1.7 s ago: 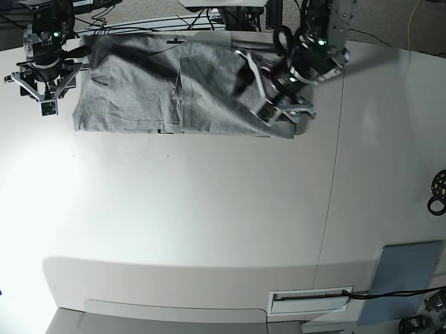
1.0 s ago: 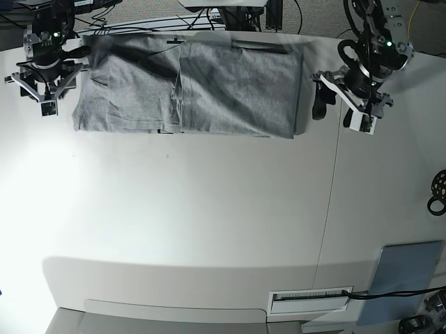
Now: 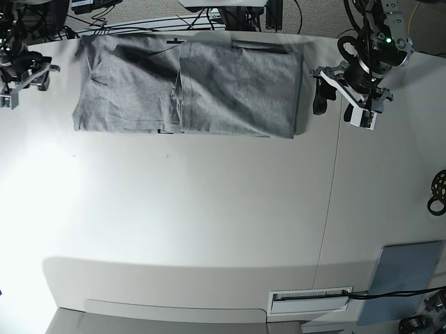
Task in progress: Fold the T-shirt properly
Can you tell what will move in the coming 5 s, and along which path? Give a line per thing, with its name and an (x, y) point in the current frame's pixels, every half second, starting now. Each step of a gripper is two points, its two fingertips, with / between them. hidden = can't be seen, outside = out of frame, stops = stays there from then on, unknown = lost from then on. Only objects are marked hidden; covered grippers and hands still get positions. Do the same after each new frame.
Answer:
grey T-shirt with black lettering: (190, 86) (190, 86) (190, 86) (190, 86) (190, 86) (190, 86) (190, 86) (190, 86) (192, 86) (166, 87) (165, 91)
robot's right gripper: (52, 81)/(36, 80) (52, 75)/(36, 76) (52, 72)/(35, 73) (53, 72)/(36, 72) (62, 80)/(46, 81) (78, 66)/(63, 66) (82, 78)/(68, 76) (121, 84)/(108, 84) (123, 82)/(114, 82) (92, 85)/(89, 85) (99, 99)/(96, 99)

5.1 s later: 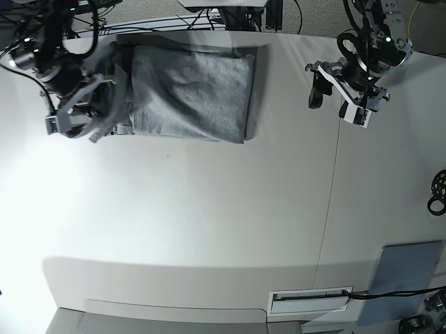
grey T-shirt with black lettering: (171, 93) (195, 97) (213, 99) (231, 101) (245, 102) (249, 100) stops
robot's left gripper: (339, 117)/(312, 109) (318, 99)/(295, 89) (293, 89)/(272, 77) (287, 86)/(266, 73) (287, 87)/(266, 73) (287, 87)/(266, 73) (321, 100)/(298, 89) (326, 120)/(301, 109) (247, 139)/(223, 119) (227, 126)/(204, 107) (222, 123)/(220, 122)
robot's right gripper: (112, 106)/(108, 106) (198, 118)/(194, 119) (234, 120)/(230, 121) (266, 107)/(262, 109) (286, 96)/(283, 98) (309, 77)/(298, 90) (238, 123)/(222, 133) (147, 130)/(131, 135) (89, 108)/(73, 110) (88, 100)/(73, 102) (88, 100)/(73, 102)

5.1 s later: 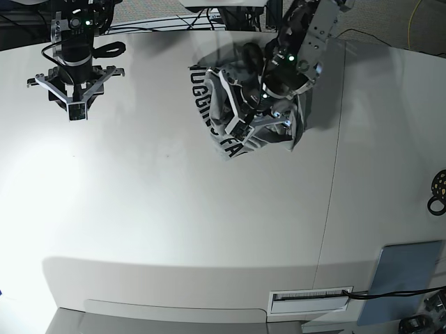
grey T-shirt with black lettering: (251, 99) (259, 96) (265, 91) (267, 90) (269, 89) (273, 89) (281, 90) (294, 93) (310, 99) (330, 105) (332, 106)
robot's left gripper: (225, 125)/(223, 123) (256, 97)/(254, 95) (286, 70)/(272, 62) (329, 90)/(297, 79) (325, 116)/(293, 105) (324, 134)/(296, 126) (318, 135)/(295, 128) (311, 137)/(310, 137) (361, 147)/(360, 147) (387, 144)/(386, 144) (388, 143)/(376, 143)

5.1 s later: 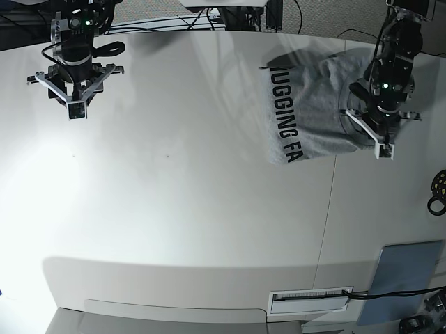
grey T-shirt with black lettering: (332, 106) (329, 106) (272, 106) (254, 106) (252, 106) (252, 106) (249, 109) (242, 115) (239, 118) stops
robot's left gripper: (373, 139)/(369, 139) (352, 129)/(351, 129) (291, 145)/(290, 144) (265, 168)/(265, 167) (309, 146)/(308, 146) (318, 96)/(317, 96) (297, 107)/(297, 107) (295, 150)/(294, 150) (300, 158)/(300, 158) (334, 122)/(333, 122) (356, 65)/(355, 65)
robot's right gripper: (87, 96)/(72, 98) (88, 98)/(72, 99) (105, 101)/(89, 103) (105, 103)/(89, 106) (113, 113)/(102, 116) (146, 118)/(145, 119) (179, 104)/(179, 104) (175, 105)/(175, 105) (170, 93)/(169, 93) (111, 110)/(111, 110) (81, 54)/(81, 54)

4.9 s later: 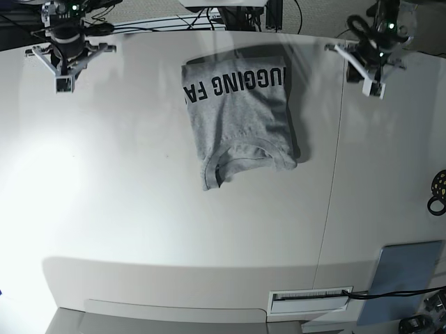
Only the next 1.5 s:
robot's left gripper: (350, 82)/(350, 82) (342, 1)/(342, 1) outside outside
robot's right gripper: (78, 69)/(78, 69) (86, 1)/(86, 1) outside outside

